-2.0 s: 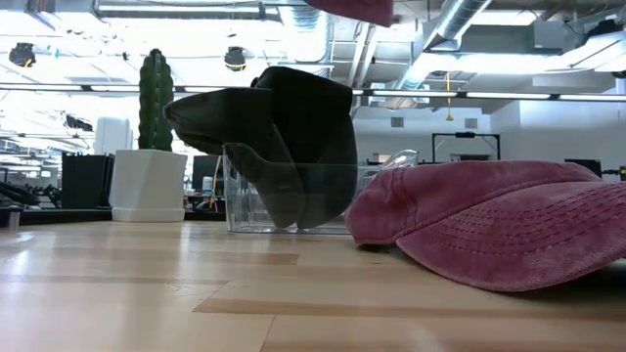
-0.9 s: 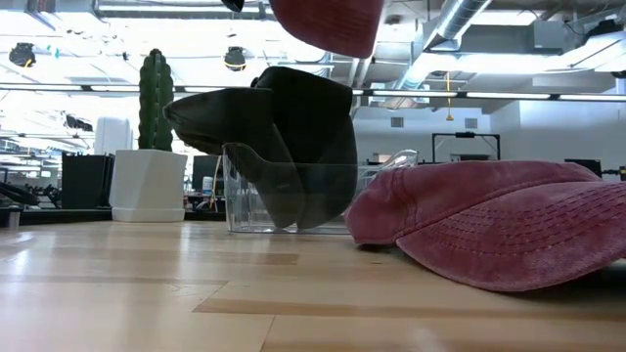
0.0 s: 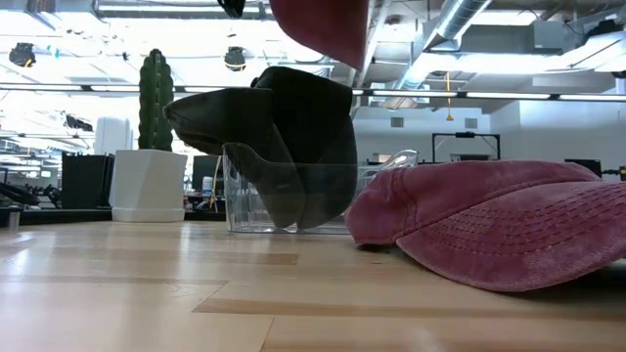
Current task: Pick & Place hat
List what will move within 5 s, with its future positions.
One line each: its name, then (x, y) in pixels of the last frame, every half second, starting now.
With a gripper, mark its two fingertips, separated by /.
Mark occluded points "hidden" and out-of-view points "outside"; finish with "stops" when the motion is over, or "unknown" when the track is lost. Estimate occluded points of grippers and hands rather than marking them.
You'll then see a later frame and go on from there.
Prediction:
red baseball cap: (324, 22) (379, 5) hidden hidden hidden hidden hidden hidden hidden hidden hidden

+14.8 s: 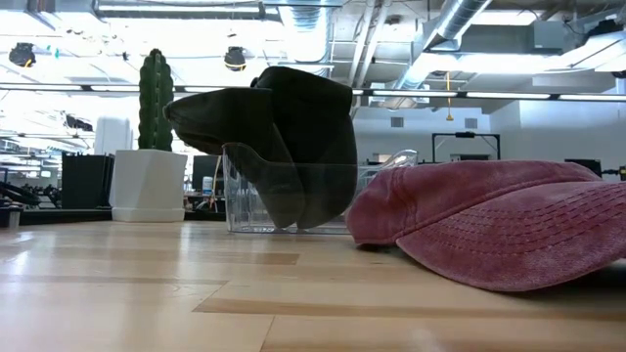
red baseball cap: hidden hidden hidden hidden hidden hidden (343, 5) (345, 9) (348, 14) (355, 28) (359, 63)
robot's right gripper: outside outside outside outside outside outside outside outside outside outside (357, 23)/(357, 23)

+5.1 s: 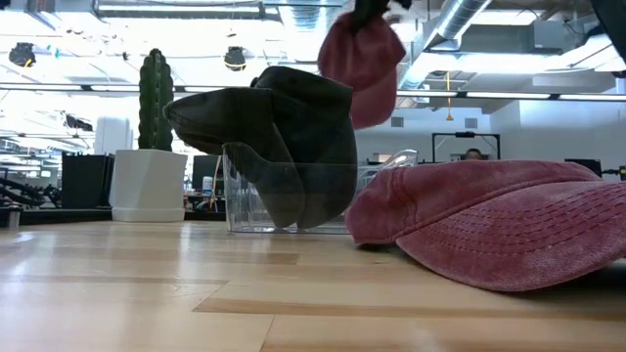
red baseball cap: (360, 70) (344, 129) hidden hidden hidden hidden (291, 180) (289, 182) (314, 176) (311, 177) (295, 182)
robot's right gripper: (353, 34)/(353, 34) (329, 99)/(329, 99) (285, 98)/(285, 98) (271, 78)/(271, 78) (295, 105)/(295, 105) (302, 123)/(302, 123) (264, 117)/(264, 117) (257, 116)/(257, 116) (307, 141)/(307, 141) (318, 136)/(318, 136) (272, 122)/(272, 122)

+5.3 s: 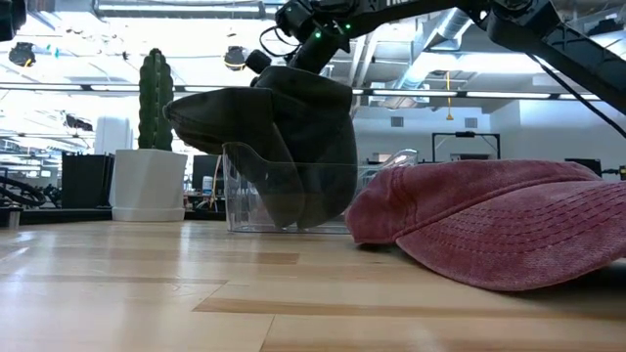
red baseball cap: (291, 183) (287, 184) (285, 186) (285, 186) (285, 186) (285, 186) (285, 186) (285, 186) (299, 187) (345, 193) (345, 194)
robot's right gripper: (265, 118)/(265, 118) (249, 122)/(249, 122) (241, 117)/(246, 122) (226, 100)/(239, 114) (228, 108)/(239, 118) (224, 105)/(238, 118) (233, 104)/(243, 114) (259, 107)/(266, 113) (250, 87)/(255, 93) (285, 80)/(290, 78) (380, 103)/(380, 103)

